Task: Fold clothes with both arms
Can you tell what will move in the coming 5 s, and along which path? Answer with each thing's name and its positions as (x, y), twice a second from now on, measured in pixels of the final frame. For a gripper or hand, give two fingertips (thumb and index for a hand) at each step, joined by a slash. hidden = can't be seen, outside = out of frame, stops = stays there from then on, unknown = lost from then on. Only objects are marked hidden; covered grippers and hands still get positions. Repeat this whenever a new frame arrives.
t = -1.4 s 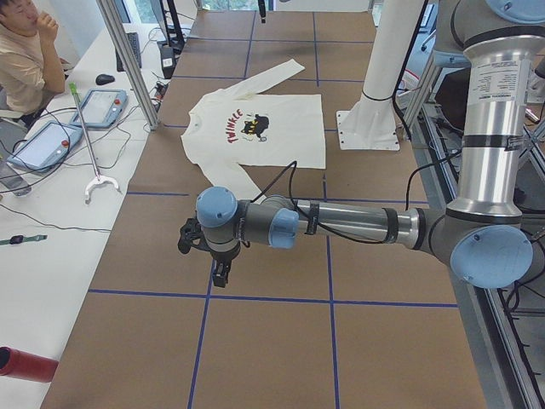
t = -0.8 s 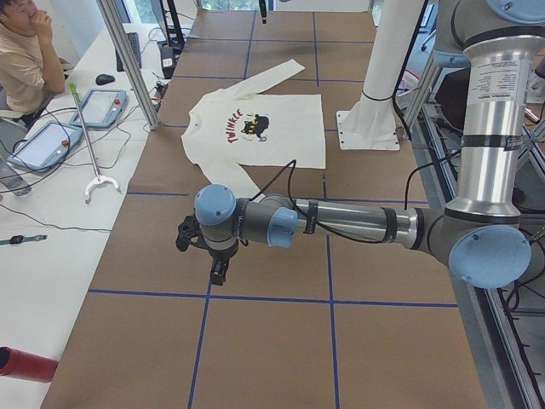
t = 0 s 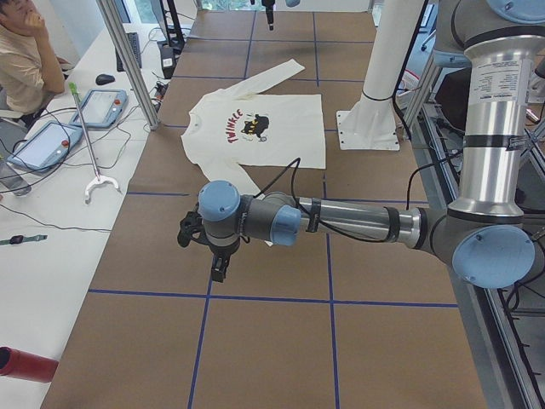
hand on the left: (26, 19)/(28, 12) (28, 17)/(29, 10) (31, 16)/(30, 8) (33, 15)/(31, 6) (28, 18)/(28, 8) (22, 20)/(24, 10) (19, 19)/(21, 8) (16, 17)/(19, 5) (19, 18)/(21, 7) (23, 20)/(25, 10) (33, 22)/(35, 14)
robot's left gripper: (223, 270)/(232, 242) (223, 268)/(233, 240) (223, 269)/(233, 240) (224, 270)/(233, 241) (225, 271)/(235, 242) (228, 274)/(238, 246) (229, 274)/(238, 245) (229, 271)/(239, 242) (230, 263)/(240, 235) (232, 242)/(241, 215) (249, 236)/(255, 211)
robot's right gripper: (279, 41)/(277, 35) (291, 58)/(291, 52) (292, 61)/(293, 56) (292, 62)/(294, 57) (291, 64)/(292, 60) (292, 62)/(292, 61) (284, 61)/(284, 61) (259, 77)/(259, 77) (242, 124)/(243, 123) (239, 144)/(244, 142) (239, 119)/(252, 116)

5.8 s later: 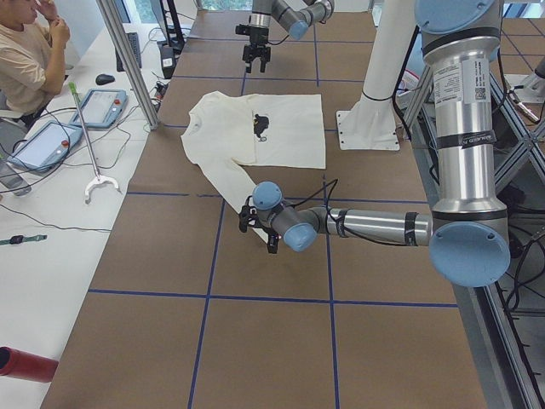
hand on the left: (49, 26)/(52, 20) (55, 40)/(59, 37) (62, 54)/(67, 54) (68, 68)/(74, 71) stops
hand on the right: (37, 9)/(36, 2) (39, 10)/(38, 3) (41, 11)/(40, 3) (43, 12)/(42, 4) (54, 30)/(56, 27) (64, 48)/(71, 51) (72, 62)/(82, 69) stops
robot's left gripper: (274, 248)/(276, 226) (275, 249)/(277, 231) (270, 252)/(272, 235) (268, 250)/(270, 236) (269, 246)/(270, 238) (270, 239)/(270, 239) (276, 198)/(276, 198) (262, 120)/(262, 119) (251, 88)/(251, 88) (258, 89)/(257, 84) (264, 100)/(261, 90)
robot's right gripper: (248, 75)/(261, 75) (251, 72)/(263, 71) (252, 75)/(265, 73) (253, 75)/(265, 74) (254, 76)/(266, 75) (255, 77)/(267, 76) (255, 73)/(267, 72) (259, 63)/(270, 62) (264, 56)/(273, 55) (264, 52)/(274, 51) (271, 70)/(280, 67)

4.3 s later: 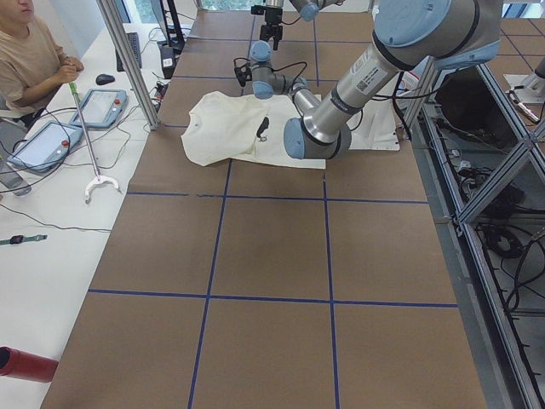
hand on the left: (71, 68)/(77, 72) (71, 68)/(77, 72) (71, 68)/(77, 72) (46, 46)/(49, 45) (20, 23)/(19, 15) (21, 23)/(19, 15) (22, 23)/(19, 15) (23, 23)/(19, 15) (21, 25)/(16, 16) (14, 27)/(12, 19) (16, 26)/(16, 18)
robot's left gripper: (256, 87)/(256, 87) (260, 92)/(256, 83) (269, 106)/(266, 96) (272, 111)/(269, 101) (273, 114)/(269, 104) (273, 115)/(270, 104) (274, 115)/(270, 104) (274, 114)/(270, 103) (295, 127)/(290, 117) (320, 158)/(314, 148) (326, 169)/(320, 160)
robot's right gripper: (264, 53)/(274, 52) (265, 56)/(275, 54) (285, 87)/(293, 83) (306, 101)/(312, 95) (311, 99)/(318, 93) (317, 99)/(322, 92) (318, 99)/(321, 95) (319, 96)/(320, 96) (322, 92)/(322, 92) stops

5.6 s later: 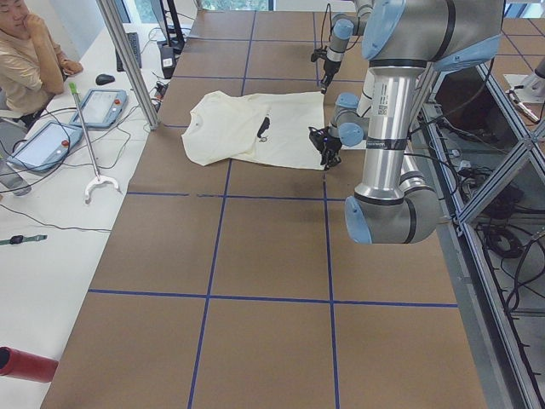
cream long-sleeved shirt: (255, 129) (255, 129) (261, 124) (256, 124) (249, 126) (242, 128) (239, 128) stops
hand on the left: (25, 23)/(27, 15) (25, 25)/(28, 16) (23, 23)/(26, 13) (21, 22)/(23, 12) (20, 21)/(20, 11) (20, 20)/(18, 9) (27, 21)/(29, 11) (35, 22)/(40, 12) (32, 23)/(37, 16) (27, 22)/(31, 15) (22, 21)/(25, 12)
robot's left gripper: (325, 170)/(321, 164) (324, 165)/(324, 165) (331, 144)/(331, 144) (330, 121)/(330, 121) (284, 119)/(284, 119) (239, 133)/(239, 133) (215, 150)/(215, 150) (214, 153)/(213, 153) (215, 148)/(213, 140) (218, 138)/(216, 130) (219, 143)/(216, 132)
robot's right gripper: (323, 93)/(323, 93) (323, 93)/(323, 93) (324, 86)/(324, 86) (322, 69)/(322, 69) (285, 70)/(285, 70) (248, 79)/(248, 79) (230, 87)/(230, 87) (226, 91)/(227, 90) (228, 87)/(232, 85) (257, 80)/(263, 78) (272, 93)/(278, 90)

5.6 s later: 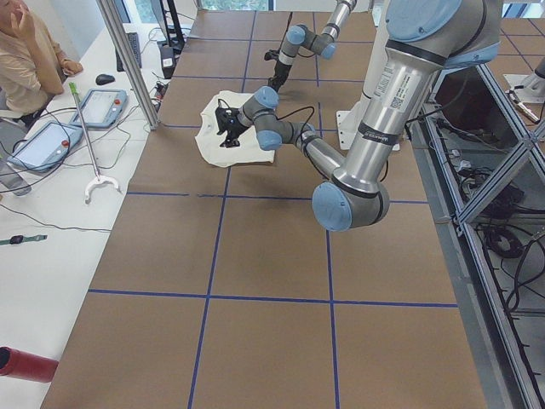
cream long-sleeved shirt: (236, 129) (236, 128) (236, 128) (248, 124) (271, 117) (294, 111) (298, 109) (296, 110) (295, 110) (294, 110) (290, 112)
robot's left gripper: (221, 146)/(218, 135) (221, 149)/(219, 138) (221, 149)/(219, 138) (222, 150)/(220, 139) (226, 148)/(224, 137) (249, 137)/(246, 126) (275, 125)/(271, 114) (303, 138)/(297, 128) (306, 140)/(300, 130) (303, 142)/(297, 134) (296, 143)/(292, 137)
robot's right gripper: (269, 95)/(275, 93) (269, 95)/(273, 93) (272, 94)/(272, 94) (275, 90)/(275, 90) (297, 84)/(297, 84) (343, 80)/(343, 80) (350, 83)/(353, 78) (319, 80)/(328, 73) (308, 82)/(318, 75) (308, 85)/(317, 78) (306, 92)/(315, 85)

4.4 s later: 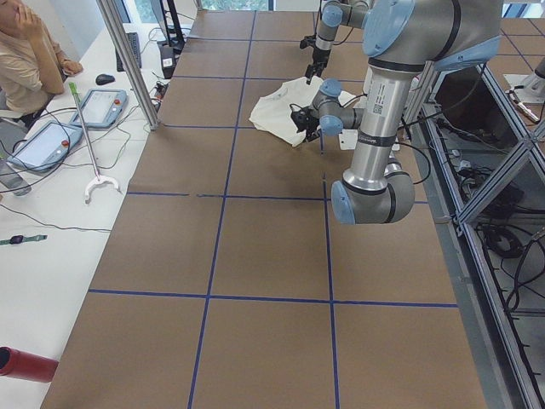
cream long-sleeved shirt: (295, 110) (291, 112) (287, 114) (278, 118) (263, 125) (253, 129) stops
robot's left gripper: (303, 141)/(298, 133) (299, 143)/(294, 136) (277, 141)/(277, 140) (237, 146)/(237, 145) (202, 141)/(201, 140) (207, 127)/(205, 121) (222, 130)/(219, 123) (227, 132)/(224, 125) (227, 132)/(225, 126) (227, 132)/(225, 125) (230, 128)/(227, 121)
robot's right gripper: (308, 84)/(317, 77) (306, 90)/(316, 84) (305, 93)/(315, 86) (305, 94)/(314, 87) (304, 99)/(313, 94) (304, 102)/(313, 97) (298, 109)/(307, 104) (295, 115)/(303, 109) (295, 116)/(302, 111) (298, 114)/(298, 114) (298, 111)/(298, 111)

